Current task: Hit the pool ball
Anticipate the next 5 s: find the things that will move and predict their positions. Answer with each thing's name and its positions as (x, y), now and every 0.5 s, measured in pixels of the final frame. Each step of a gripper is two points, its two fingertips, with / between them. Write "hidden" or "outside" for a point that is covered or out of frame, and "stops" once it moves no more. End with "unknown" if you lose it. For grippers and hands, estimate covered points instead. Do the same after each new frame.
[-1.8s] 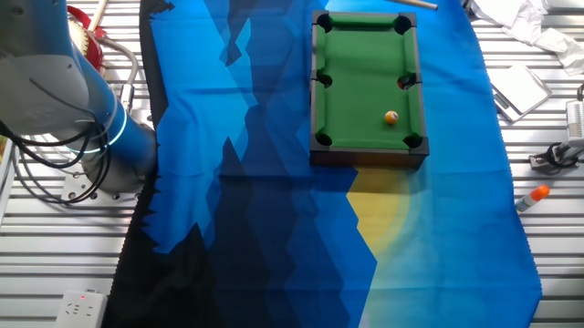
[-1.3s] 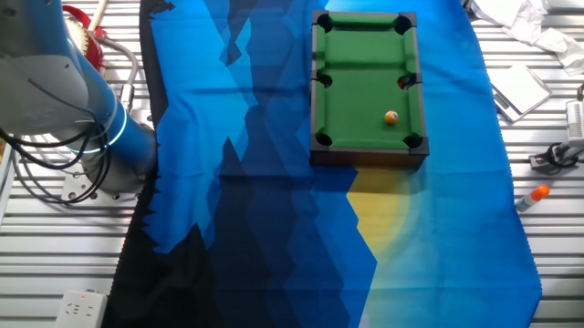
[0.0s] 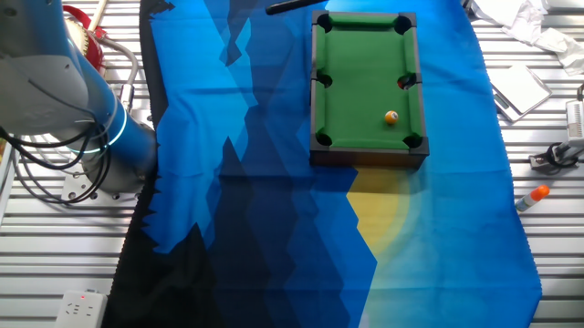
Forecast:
wooden pool cue with black handle: (292, 5) (303, 1) (410, 3) (401, 5) (399, 5) (398, 5) (398, 5) (401, 5) (403, 5) (385, 6) (371, 23)
gripper: outside/(350, 2) outside/(349, 2) outside/(347, 3) outside/(345, 4) outside/(344, 4) (345, 0)/(344, 4) outside/(345, 4) (345, 0)/(344, 5) (347, 1)/(346, 5) (365, 4)/(364, 8) (371, 32)/(370, 36)

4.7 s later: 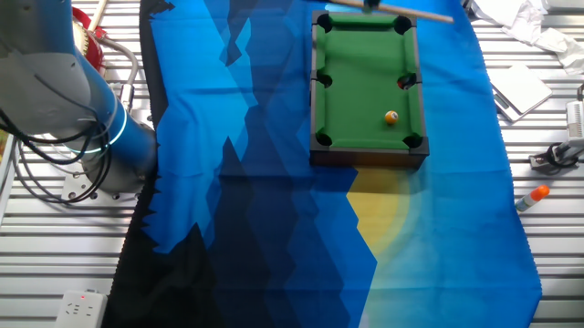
wooden pool cue with black handle: (372, 7) (370, 34) (372, 34) (370, 36) (370, 42) (368, 56) stops
gripper: (367, 14)/(366, 18) (370, 40)/(369, 44) (371, 40)/(370, 45) (370, 42)/(369, 46) (371, 47)/(370, 52) (372, 46)/(371, 53) (371, 35)/(369, 54) (366, 27)/(368, 41) (363, 28)/(363, 28) (357, 29)/(357, 29) (353, 27)/(358, 33)

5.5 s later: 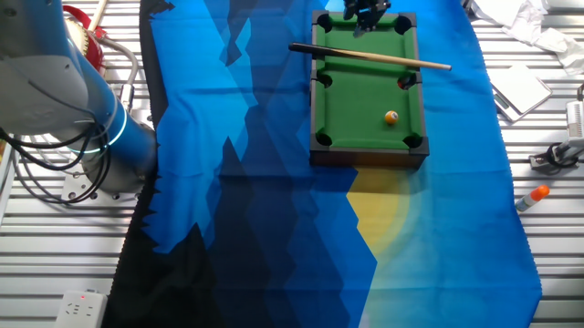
wooden pool cue with black handle: (368, 56) (368, 56) (368, 56) (367, 54) (365, 50) (363, 47) (367, 36) (370, 32) (372, 35) stops
gripper: (348, 26)/(356, 39) (343, 33)/(351, 46) (343, 43)/(351, 56) (343, 47)/(351, 59) (343, 51)/(349, 61) (346, 54)/(348, 58) (351, 41)/(353, 46) stops

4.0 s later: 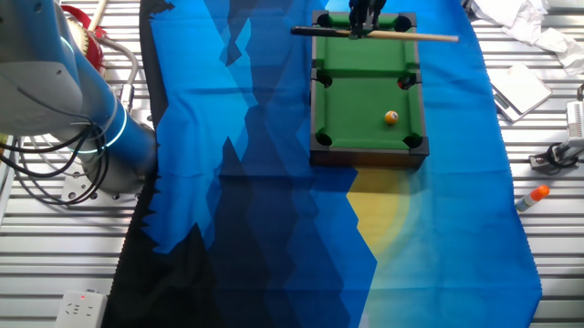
wooden pool cue with black handle: (372, 35) (372, 36) (372, 37) (372, 40) (371, 47) (370, 53) stops
gripper: (352, 36)/(352, 42) (352, 36)/(351, 42) (353, 36)/(352, 42) (353, 37)/(351, 42) (353, 34)/(351, 45) (355, 32)/(351, 47) (357, 43)/(357, 44) (353, 45)/(353, 45) (366, 48)/(366, 48) (398, 43)/(398, 43) (421, 44)/(421, 44)

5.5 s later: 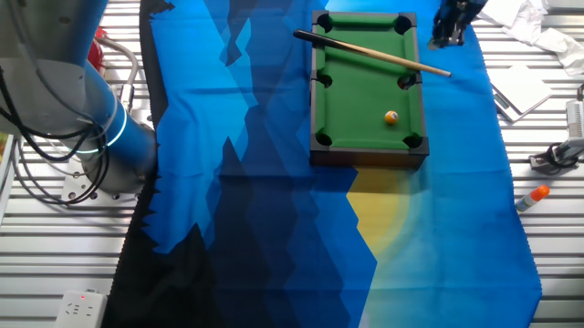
gripper: (430, 55)/(430, 55) (437, 67)/(437, 67) (427, 72)/(427, 72) (416, 60)/(416, 60) (424, 59)/(424, 59) (422, 61)/(422, 61) (410, 59)/(410, 59) (411, 59)/(411, 59) (409, 60)/(409, 60) stops

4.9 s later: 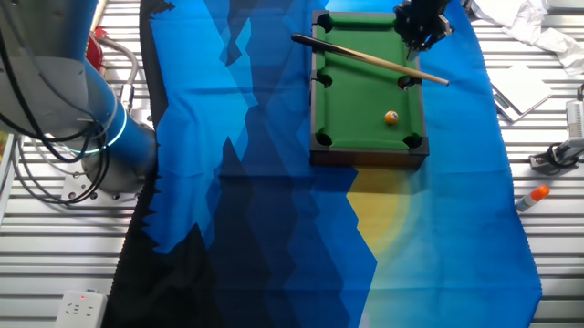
gripper: (408, 64)/(408, 64) (403, 58)/(403, 58) (382, 49)/(382, 49) (361, 46)/(361, 46) (359, 46)/(359, 46) (359, 45)/(359, 45) (348, 45)/(348, 45) (336, 44)/(336, 44) (345, 46)/(345, 46) (345, 46)/(345, 46) (340, 45)/(340, 45)

